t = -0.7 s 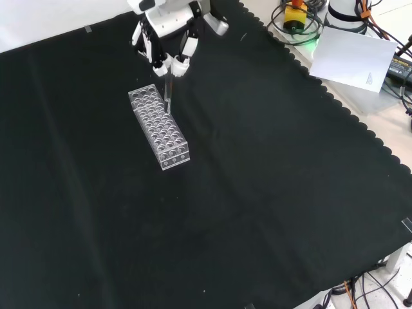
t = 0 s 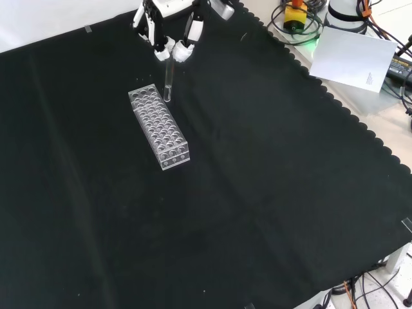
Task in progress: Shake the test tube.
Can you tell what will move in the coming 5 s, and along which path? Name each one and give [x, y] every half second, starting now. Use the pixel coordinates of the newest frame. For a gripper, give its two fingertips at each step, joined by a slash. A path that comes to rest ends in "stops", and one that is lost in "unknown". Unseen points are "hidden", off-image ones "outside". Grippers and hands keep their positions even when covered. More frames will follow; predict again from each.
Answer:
clear test tube: [169, 75] [180, 84] [190, 91] [180, 84] [168, 68] [159, 53] [167, 65] [172, 79] [167, 73] [160, 61] [163, 67]
robot gripper: [165, 57]/[177, 58] [177, 62]/[189, 63] [187, 68]/[199, 69] [177, 63]/[188, 64] [164, 49]/[176, 50] [155, 34]/[166, 36] [163, 45]/[176, 47] [167, 61]/[179, 61] [162, 56]/[174, 57] [155, 45]/[166, 47] [158, 50]/[169, 51]

